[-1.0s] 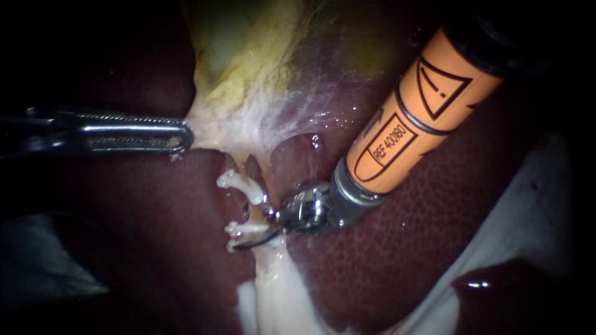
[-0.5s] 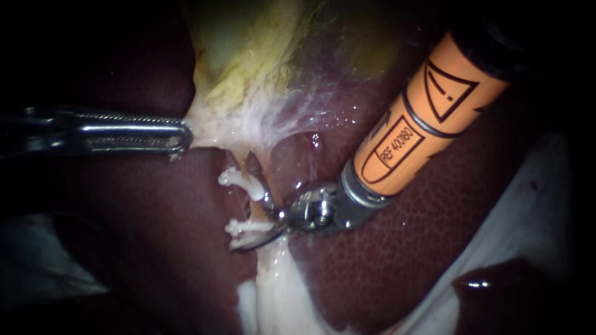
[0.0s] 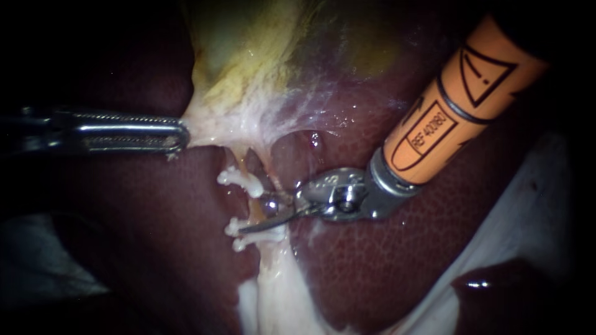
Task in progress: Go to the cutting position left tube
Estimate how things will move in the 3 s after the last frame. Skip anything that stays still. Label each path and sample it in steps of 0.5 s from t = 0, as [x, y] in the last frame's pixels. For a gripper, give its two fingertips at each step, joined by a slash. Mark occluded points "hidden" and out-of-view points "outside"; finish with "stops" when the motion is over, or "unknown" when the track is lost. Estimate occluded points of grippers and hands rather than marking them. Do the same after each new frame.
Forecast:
white surgical clip: [240, 181] [239, 181] [237, 183] [232, 188] stops
white surgical clip: [250, 226] [249, 227] [245, 231] [242, 236] [239, 240] stops
white surgical clip: [258, 237] [255, 239] [252, 242] [247, 248] [243, 249] stops
yellowish tissue tube: [254, 198] [251, 199] [247, 200] [239, 203] stops
right gripper: [264, 195]/[238, 232] [259, 194]/[250, 234] [237, 207]/[249, 248] [200, 207]/[208, 248] [186, 201]/[191, 243] [183, 196]/[186, 238] [183, 196]/[185, 238]

